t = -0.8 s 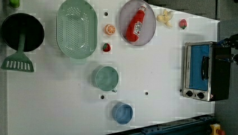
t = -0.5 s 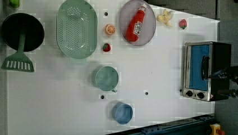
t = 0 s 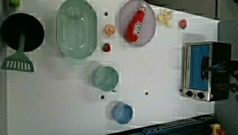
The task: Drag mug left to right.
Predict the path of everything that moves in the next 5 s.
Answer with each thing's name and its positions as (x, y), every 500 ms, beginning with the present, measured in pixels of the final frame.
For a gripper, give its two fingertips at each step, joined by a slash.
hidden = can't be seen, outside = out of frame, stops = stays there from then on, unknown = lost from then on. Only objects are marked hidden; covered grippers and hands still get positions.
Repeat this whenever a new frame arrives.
green mug: (106, 79) (106, 79) (106, 79) (106, 79) (106, 79) (106, 79) (112, 78) (121, 77) (130, 75) (137, 73) (146, 71)
robot gripper: (205, 70)/(216, 85) (149, 82)/(168, 90) (133, 81)/(146, 86) (117, 81)/(124, 82) (108, 81)/(112, 81) (111, 79)/(114, 79) (118, 77)/(121, 77) (126, 75)/(129, 75) (134, 73)/(137, 73) (141, 71)/(144, 72) (149, 70)/(152, 71)

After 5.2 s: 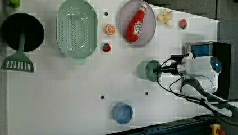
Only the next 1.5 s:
green mug: (150, 70) (157, 71) (159, 71) (159, 71)
robot gripper: (153, 70)/(156, 70) (160, 71)/(163, 71) (168, 69)/(176, 71) (177, 67)/(190, 71)

